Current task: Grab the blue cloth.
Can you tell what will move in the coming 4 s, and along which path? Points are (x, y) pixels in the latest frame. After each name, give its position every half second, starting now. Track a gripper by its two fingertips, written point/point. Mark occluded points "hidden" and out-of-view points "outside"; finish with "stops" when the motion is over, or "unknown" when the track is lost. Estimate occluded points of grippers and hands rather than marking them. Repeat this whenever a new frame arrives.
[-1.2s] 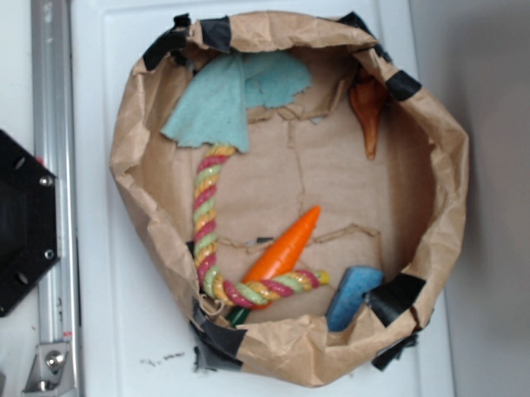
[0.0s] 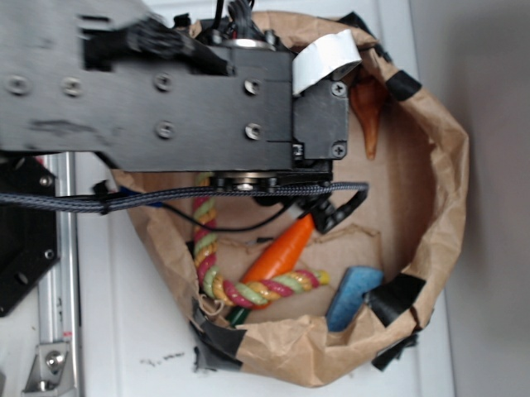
light blue cloth: hidden hidden hidden (233, 98) (236, 98) (240, 98) (254, 114) (289, 154) (311, 178)
multicolored twisted rope: (230, 241) (230, 241) (230, 241) (231, 237) (232, 229) (232, 226) stops
black robot gripper: (315, 213)/(294, 87) (332, 182)/(309, 93) (301, 170)/(280, 84) (279, 159)/(259, 73) (275, 153)/(257, 79) (279, 134)/(268, 94) (288, 135)/(284, 121) (320, 172)/(316, 155) (340, 194)/(335, 175)

